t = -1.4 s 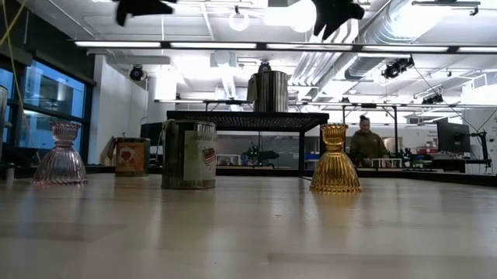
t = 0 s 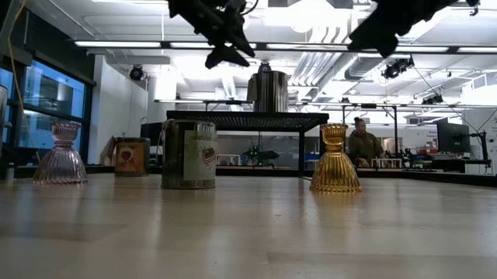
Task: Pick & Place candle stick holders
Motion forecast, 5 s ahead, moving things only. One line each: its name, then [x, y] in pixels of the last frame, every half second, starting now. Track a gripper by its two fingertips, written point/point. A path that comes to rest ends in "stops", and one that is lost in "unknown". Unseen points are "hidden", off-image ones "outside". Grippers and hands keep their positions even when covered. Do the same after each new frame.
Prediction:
silver tin can with pale label: [269, 92] [269, 92] [269, 92] [269, 92] [267, 91] [266, 91] [261, 90] [232, 93] [212, 96] [211, 98] [211, 100]
robot's left gripper: [249, 64]/[254, 55] [247, 69]/[254, 61] [253, 74]/[261, 67] [250, 82]/[259, 76] [249, 87]/[257, 82] [253, 84]/[254, 84] [248, 84]/[248, 84] [226, 83]/[226, 83] [215, 86]/[215, 86] [217, 88]/[217, 88] [217, 90]/[217, 90]
robot's right gripper: [349, 39]/[347, 48] [356, 45]/[354, 53] [356, 46]/[354, 54] [356, 47]/[354, 55] [355, 47]/[354, 55] [355, 47]/[354, 55] [355, 47]/[354, 55] [355, 48]/[353, 55] stops

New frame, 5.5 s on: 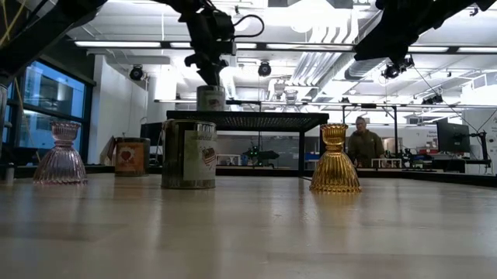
robot's left gripper: [218, 94]/[218, 94] [216, 95]/[216, 95] [217, 97]/[217, 97] [217, 97]/[217, 97] [221, 95]/[219, 95] [221, 91]/[220, 92] [219, 84]/[217, 84] [216, 61]/[216, 61] [205, 59]/[205, 57] [204, 57]/[206, 55] [200, 49]/[203, 46]

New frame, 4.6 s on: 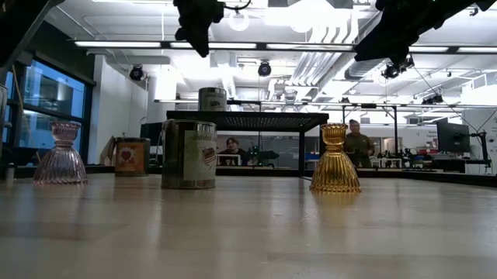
robot's left gripper: [204, 57]/[206, 55] [198, 44]/[201, 41] [176, 53]/[179, 51] [149, 82]/[154, 81] [125, 110]/[131, 110] [123, 130]/[129, 131] [122, 140]/[127, 141] [121, 142]/[126, 143] [118, 148]/[123, 148] stops

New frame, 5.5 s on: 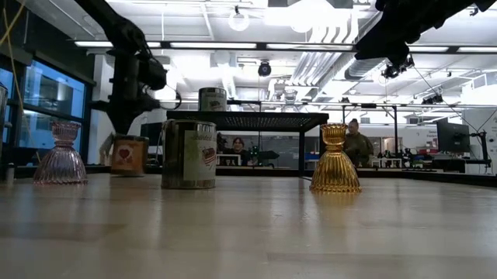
tin can with orange heart label: [130, 155] [130, 142] [135, 121] [149, 92] [181, 82] [212, 74] [239, 82] [244, 94] [243, 97] [242, 99] [241, 102]
robot's left gripper: [123, 140]/[123, 140] [122, 128]/[122, 128] [122, 110]/[122, 110] [138, 75]/[138, 75] [167, 58]/[167, 58] [201, 61]/[201, 61] [227, 68]/[227, 68] [233, 79]/[233, 79] [236, 84]/[236, 84] [236, 89]/[236, 89] [232, 90]/[232, 90]

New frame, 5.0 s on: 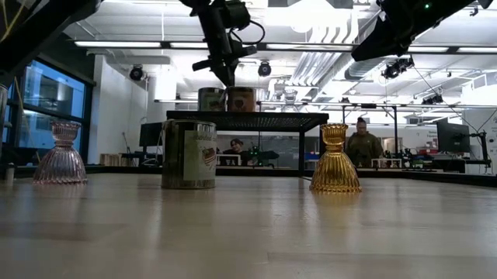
robot's left gripper: [232, 90]/[232, 90] [231, 92]/[231, 92] [231, 92]/[231, 92] [229, 92]/[229, 92] [229, 93]/[229, 93] [227, 93]/[229, 93] [230, 92]/[234, 91] [233, 65]/[235, 64] [219, 33]/[221, 31] [220, 14]/[222, 12] [218, 24]/[219, 21]

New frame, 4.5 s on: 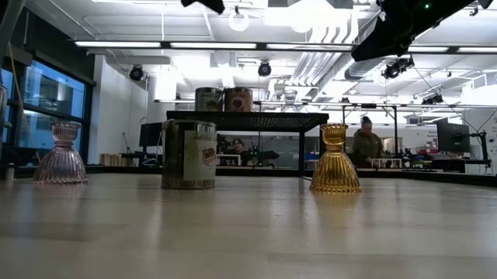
robot's left gripper: [220, 14]/[222, 12] [218, 24]/[219, 21] [189, 27]/[189, 23] [131, 78]/[133, 74] [77, 105]/[80, 103] [72, 113]/[74, 111] [68, 116]/[77, 109] [59, 121]/[66, 117] [63, 127]/[69, 125] [59, 134]/[65, 132] [61, 134]/[64, 132]

